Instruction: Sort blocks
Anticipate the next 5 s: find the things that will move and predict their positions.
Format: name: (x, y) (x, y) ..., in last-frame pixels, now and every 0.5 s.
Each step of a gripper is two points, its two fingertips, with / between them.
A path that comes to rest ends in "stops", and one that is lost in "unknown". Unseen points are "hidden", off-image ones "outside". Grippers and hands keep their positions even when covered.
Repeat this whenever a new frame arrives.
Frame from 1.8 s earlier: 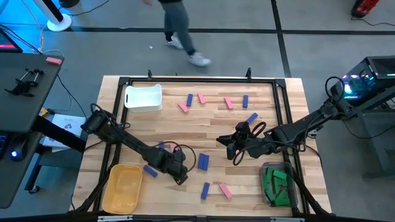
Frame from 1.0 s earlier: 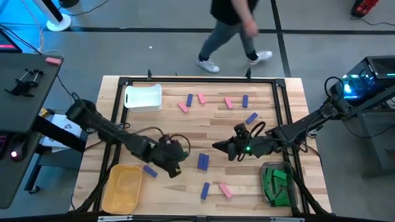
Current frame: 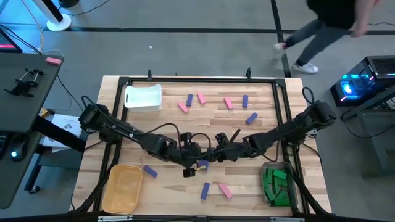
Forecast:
green block: (204, 154) (206, 154) (210, 150) (272, 195) (276, 192) hidden (280, 192) stops
robot's left gripper: (201, 153)/(201, 155) (201, 153)/(201, 156) (184, 149)/(185, 159) (182, 152)/(183, 160) (185, 149)/(186, 157) (185, 151)/(186, 159) (186, 149)/(187, 157) (191, 141)/(191, 149) (189, 97)/(193, 106) (186, 89)/(189, 97) (184, 97)/(185, 104)
robot's right gripper: (199, 156)/(203, 156) (203, 154)/(203, 154) (214, 151)/(214, 151) (268, 190)/(268, 190) (287, 188)/(288, 187) (277, 202)/(283, 197) (233, 164)/(240, 162) (248, 122)/(256, 125) (249, 116)/(256, 119) (249, 117)/(256, 121) (250, 120)/(251, 121)

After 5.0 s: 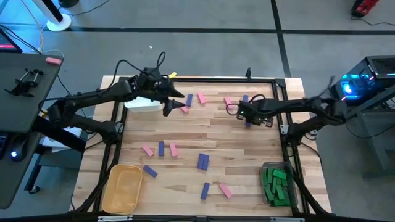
blue block: (248, 121) (210, 112) (193, 143) (190, 154) (189, 157) (186, 155) (182, 153) (147, 170) (123, 185) (124, 190) (124, 193)
robot's left gripper: (184, 97)/(185, 104) (181, 97)/(182, 104) (180, 128)/(180, 136) (184, 143)/(179, 153) (191, 150)/(187, 159) (191, 154)/(190, 156) (185, 153)/(185, 154) (137, 169)/(137, 170) (118, 182)/(119, 187) (146, 157)/(147, 166) (162, 139)/(159, 147)
robot's right gripper: (250, 120)/(251, 121) (210, 111)/(210, 111) (189, 144)/(189, 144) (190, 157)/(190, 157) (190, 157)/(190, 157) (190, 157)/(190, 157) (190, 151)/(193, 150) (194, 142)/(196, 139) (194, 141)/(197, 138) (195, 150)/(196, 147) (197, 170)/(199, 165)

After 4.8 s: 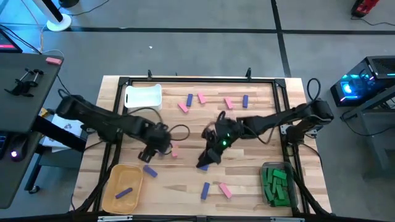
blue block: (161, 149) (161, 149) (161, 149) (161, 149) (162, 149) hidden hidden (127, 186) stops
robot's left gripper: (162, 143)/(158, 151) (157, 139)/(162, 145) (159, 142)/(166, 145) (158, 146)/(165, 149) (163, 147)/(165, 149) (151, 144)/(152, 147) (119, 177)/(119, 182) (136, 164)/(135, 175) (158, 162)/(151, 170) (158, 165)/(152, 173) (169, 166)/(163, 174)
robot's right gripper: (198, 164)/(199, 160) (197, 170)/(200, 164) (196, 162)/(199, 157) (198, 164)/(201, 159) (199, 164)/(201, 159) (197, 158)/(200, 152) (196, 152)/(198, 147) stops

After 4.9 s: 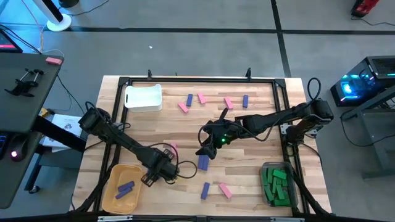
blue block: hidden hidden hidden hidden hidden (149, 177) hidden (149, 177) (158, 175) (172, 173) (183, 171)
robot's left gripper: (165, 166)/(158, 174) (172, 160)/(168, 170) (169, 167)/(165, 177) (170, 168)/(166, 177) (160, 169)/(160, 170) (159, 161)/(159, 161) (156, 170)/(152, 178) (151, 173)/(153, 181) (146, 171)/(149, 178) (159, 170)/(162, 177) (179, 168)/(182, 174)

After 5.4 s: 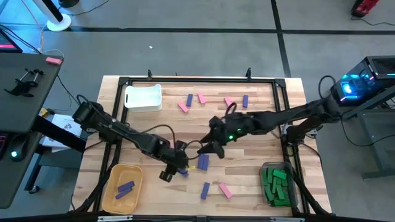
blue block: (182, 171) hidden hidden hidden hidden hidden (128, 179) stops
blue block: (201, 161) (201, 161) (201, 161) (201, 161) (201, 161) (201, 161) (201, 161) (201, 161) (201, 161) (197, 162) (182, 163)
robot's left gripper: (185, 161)/(181, 169) (187, 168)/(181, 175) (186, 166)/(181, 172) (175, 159)/(174, 160) (150, 164)/(149, 166) (132, 171)/(133, 178) (151, 161)/(152, 172) (201, 153)/(201, 155) (203, 157)/(203, 157) (200, 161)/(200, 161) (181, 159)/(181, 159)
robot's right gripper: (198, 149)/(199, 143) (205, 138)/(206, 132) (204, 136)/(205, 130) (206, 133)/(207, 127) (210, 123)/(210, 117) (211, 125)/(212, 118) (212, 129)/(213, 123) (212, 130)/(215, 124) (212, 124)/(215, 119) stops

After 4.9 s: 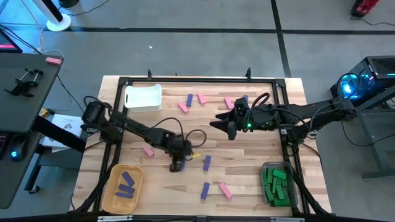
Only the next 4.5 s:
robot's left gripper: (184, 159)/(184, 159) (186, 156)/(186, 156) (189, 159)/(191, 163) (181, 159)/(187, 164) (180, 161)/(181, 162) (180, 163)/(180, 163) (172, 159)/(172, 159) (168, 147)/(168, 147) (166, 153)/(166, 153) (164, 153)/(164, 153)
robot's right gripper: (212, 122)/(215, 117) (212, 122)/(216, 117) (213, 119)/(216, 114) (213, 121)/(217, 115) (214, 121)/(218, 115) (212, 121)/(216, 117) (198, 140)/(202, 138) (183, 157)/(183, 157) (184, 150)/(184, 150) (191, 158)/(191, 158)

